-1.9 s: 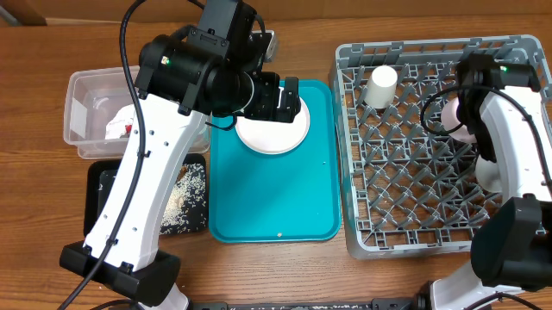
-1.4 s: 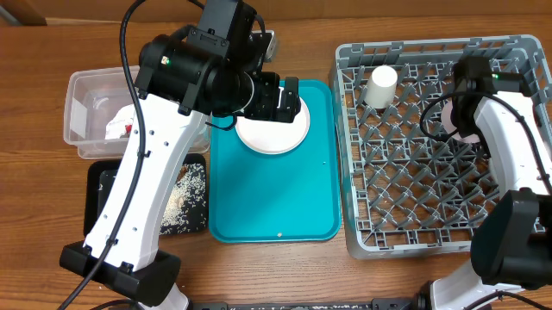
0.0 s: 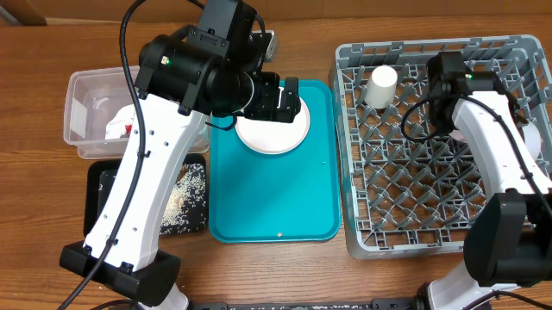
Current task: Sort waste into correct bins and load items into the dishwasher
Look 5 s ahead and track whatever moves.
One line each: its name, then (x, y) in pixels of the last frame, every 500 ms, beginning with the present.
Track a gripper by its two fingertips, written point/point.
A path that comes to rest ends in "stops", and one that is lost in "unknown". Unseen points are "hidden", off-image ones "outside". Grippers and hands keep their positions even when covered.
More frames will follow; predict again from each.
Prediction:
white bowl: (514, 141) (511, 154) (494, 156) hidden (467, 162) (464, 162) (459, 162) (453, 162) (453, 162) hidden hidden
robot's left gripper: (250, 105)/(298, 107) (250, 105)/(298, 107) (250, 105)/(298, 107) (250, 105)/(298, 107) (250, 105)/(298, 107) (250, 105)/(298, 107) (250, 105)/(298, 107) (250, 105)/(298, 107) (250, 105)/(298, 107) (229, 106)/(278, 103) (111, 125)/(156, 97)
robot's right gripper: (528, 120)/(528, 120) (521, 135)/(522, 135) (500, 133)/(500, 133) (478, 137)/(489, 128) (448, 132)/(467, 125) (447, 109)/(463, 111) (505, 138)/(505, 138) (460, 160)/(460, 160) (437, 137)/(441, 141) (332, 118)/(343, 120) (288, 114)/(304, 112)

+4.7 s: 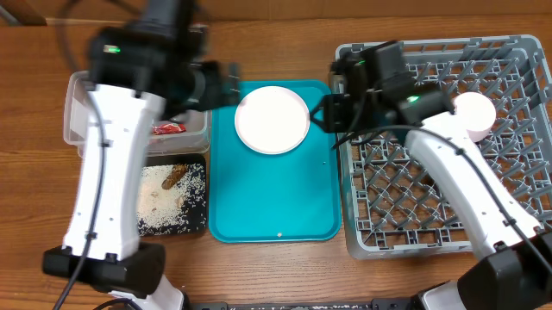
pale pink plate: (272, 120) (272, 120) (272, 120) (272, 120) (272, 120) (273, 119) (277, 119) (283, 110) (305, 98) (370, 122) (397, 136)
robot's left gripper: (180, 108)/(229, 94) (108, 126)/(152, 97) stops
robot's right gripper: (309, 118)/(321, 118) (286, 115)/(303, 113) (270, 122)/(286, 120) (238, 151)/(253, 144) (242, 151)/(253, 145) (251, 146)/(259, 143) (253, 148)/(260, 145) (260, 141)/(260, 141) (300, 104)/(300, 104) (399, 110)/(399, 110) (392, 126)/(392, 126)

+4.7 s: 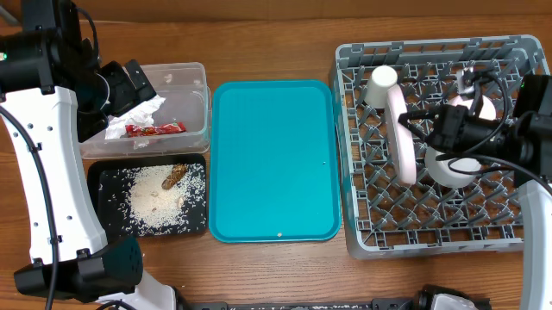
pale pink plate: (400, 133) (394, 138) (389, 142) (385, 143) stops
robot's right gripper: (397, 123)/(397, 123) (391, 125)/(391, 125) (385, 122)/(393, 130) (395, 91)/(416, 112) (436, 63)/(478, 84) (440, 63)/(484, 85) (445, 61)/(490, 82) (494, 111)/outside (482, 170)/(539, 169) (428, 163)/(465, 160) (401, 168)/(434, 170)

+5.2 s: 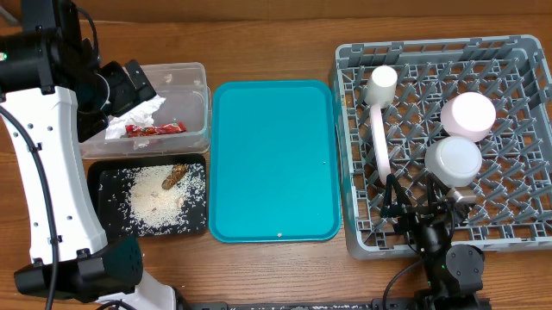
robot's left gripper: (108, 126)/(152, 97) (108, 126)/(152, 97) (108, 126)/(152, 97) (115, 123)/(163, 96) (186, 54)/(240, 47) (192, 109)/(239, 110) (179, 162)/(216, 158) (168, 180)/(202, 172) (160, 185)/(203, 183) (155, 181)/(202, 184) (155, 181)/(202, 184)

